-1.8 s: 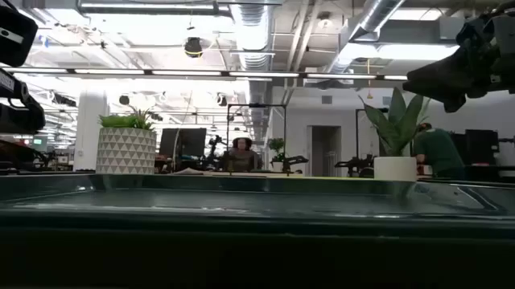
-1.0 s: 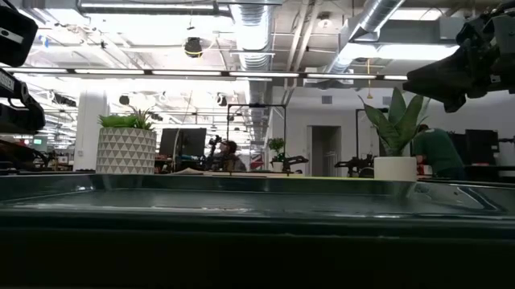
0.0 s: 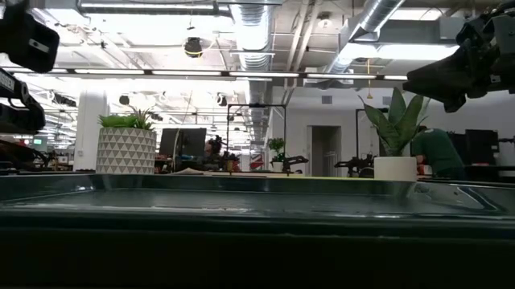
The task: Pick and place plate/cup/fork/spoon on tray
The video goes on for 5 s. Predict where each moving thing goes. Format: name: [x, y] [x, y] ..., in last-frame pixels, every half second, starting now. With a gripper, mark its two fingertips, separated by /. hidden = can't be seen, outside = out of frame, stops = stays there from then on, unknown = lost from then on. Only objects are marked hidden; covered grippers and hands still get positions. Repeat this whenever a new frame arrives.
robot's left gripper: outside [88, 50]/[67, 21] [94, 58]/[80, 28] [102, 66]/[96, 38] [107, 61]/[102, 32] [110, 36]/[101, 3] outside outside outside [136, 35]/[146, 12] [158, 51]/[170, 32]
robot's right gripper: [408, 78]/[403, 89] [408, 78]/[403, 89] [408, 78]/[403, 89] [408, 78]/[403, 89] [408, 78]/[403, 88] [399, 71]/[399, 90] outside [392, 45]/[399, 52] [383, 111]/[392, 112] [488, 96]/[493, 102] outside

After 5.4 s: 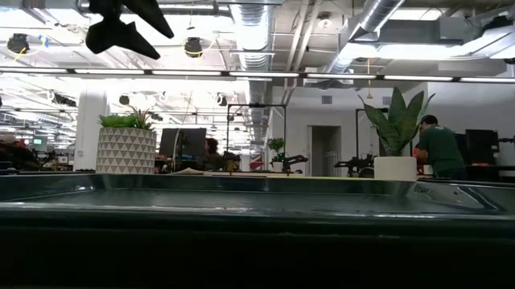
robot's right gripper: outside outside outside outside outside outside outside outside outside outside [441, 31]/[441, 32]

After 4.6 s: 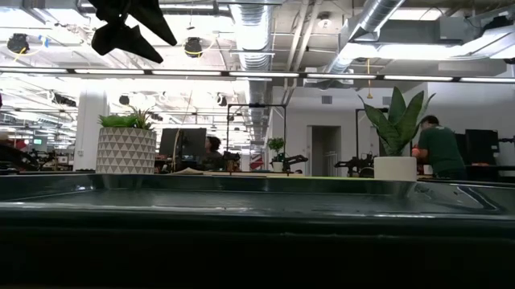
teal plastic cup: hidden [375, 36] [295, 73] [233, 116] [216, 137] [212, 143] [216, 146] [221, 147] [221, 147] [208, 147] [187, 147]
robot's right gripper: outside [400, 35]/[399, 36] [289, 72]/[289, 73] [221, 100]/[221, 100] [216, 123]/[216, 123] [216, 120]/[216, 121] [199, 94]/[200, 99] [276, 41]/[273, 51] [364, 39]/[364, 40] [311, 106]/[312, 107] [253, 172]/[253, 172]

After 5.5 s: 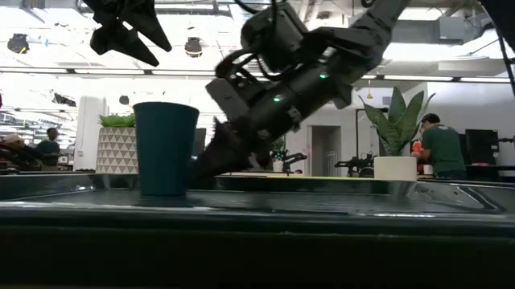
teal plastic cup: [165, 148] [146, 147] [137, 146] [133, 146] stops
robot's right gripper: [189, 174]/[189, 174] [166, 160]/[167, 160] [162, 151]/[162, 151] [223, 109]/[224, 110] [371, 80]/[374, 82] outside outside outside outside outside outside

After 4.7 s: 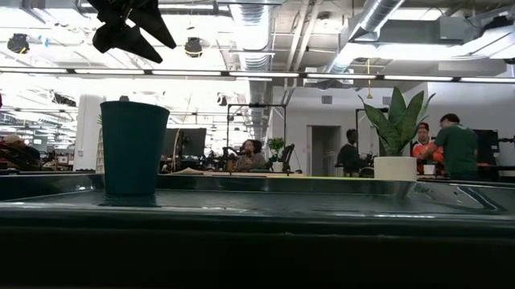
metal spoon with orange handle: hidden hidden hidden [441, 107] [386, 124] [398, 131] [412, 169] [398, 195] [394, 198] [419, 197] [407, 199]
robot's right gripper: outside outside outside [414, 105]/[414, 105] [360, 120]/[360, 121] [375, 128]/[376, 129] [384, 160]/[385, 160] [397, 202]/[398, 203] [393, 201]/[400, 203] [392, 201]/[404, 203] [387, 200]/[401, 203]

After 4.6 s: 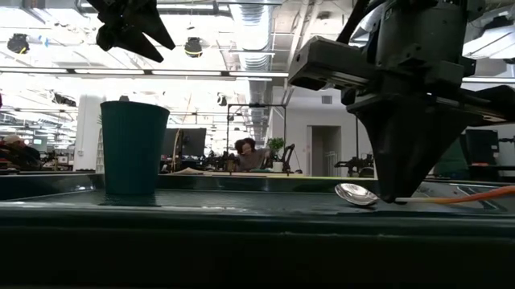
metal spoon with orange handle: [425, 197] [402, 200] [380, 202] [380, 202] [380, 202] [380, 202] [380, 202] [385, 203] stops
robot's right gripper: [392, 201]/[404, 203] [386, 200]/[403, 203] [352, 179]/[379, 187] [289, 164]/[305, 169] [309, 180]/[325, 184] [309, 181]/[325, 184] [299, 173]/[316, 178] [315, 181]/[332, 184] [311, 178]/[328, 182] [261, 138]/[276, 145] [237, 132]/[247, 136]

